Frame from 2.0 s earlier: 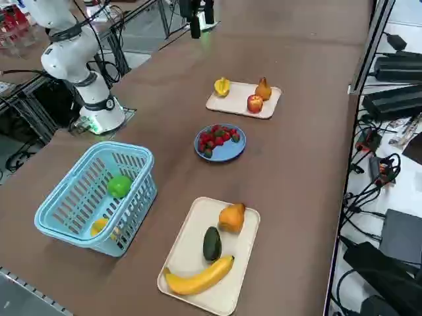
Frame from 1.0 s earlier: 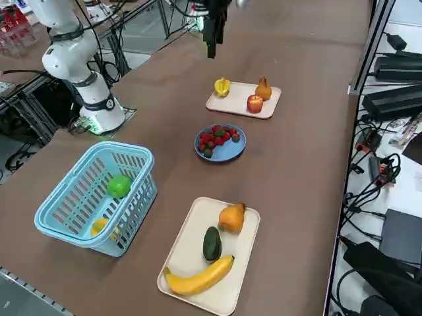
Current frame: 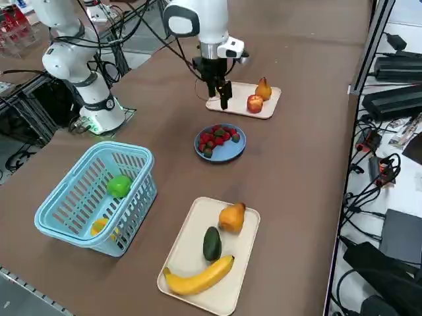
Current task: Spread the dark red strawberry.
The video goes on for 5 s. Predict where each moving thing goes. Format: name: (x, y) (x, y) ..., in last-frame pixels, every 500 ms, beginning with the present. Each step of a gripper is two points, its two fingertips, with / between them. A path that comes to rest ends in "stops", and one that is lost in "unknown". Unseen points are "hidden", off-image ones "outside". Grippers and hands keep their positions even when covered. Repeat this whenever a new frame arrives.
dark red strawberry with green top: (220, 132) (220, 132) (220, 132) (220, 132) (220, 132) (220, 132) (220, 132) (222, 131) (222, 140) (222, 152) (222, 155)
gripper: (224, 109)/(212, 97) (229, 120)/(213, 111) (229, 128)/(213, 120) (228, 131)/(214, 123) (226, 134)/(215, 128) (225, 135)/(215, 130) (224, 136)/(217, 131) (225, 135)/(219, 131) (230, 131)/(224, 127) (225, 142)/(224, 142) (232, 146)/(222, 139)

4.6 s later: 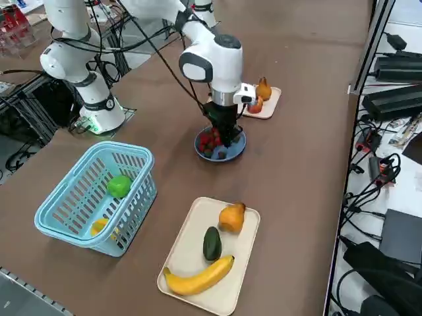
gripper: (226, 145)/(224, 144) (232, 143)/(219, 133) (225, 133)/(209, 120) (219, 134)/(203, 125) (217, 134)/(200, 127) (216, 136)/(198, 129) (215, 137)/(198, 131) (216, 139)/(199, 134) (215, 141)/(201, 136) (212, 141)/(203, 138) (212, 140)/(204, 138)

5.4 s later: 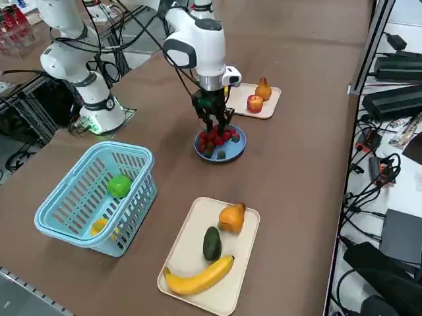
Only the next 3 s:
dark red strawberry: (214, 133) (224, 137) (232, 141) (237, 146) stops
gripper: (220, 135)/(211, 132) (231, 141)/(222, 138) (238, 141)/(226, 136) (244, 139)/(224, 132) (250, 113)/(230, 101) (248, 76)/(234, 61) (227, 44)/(229, 27)

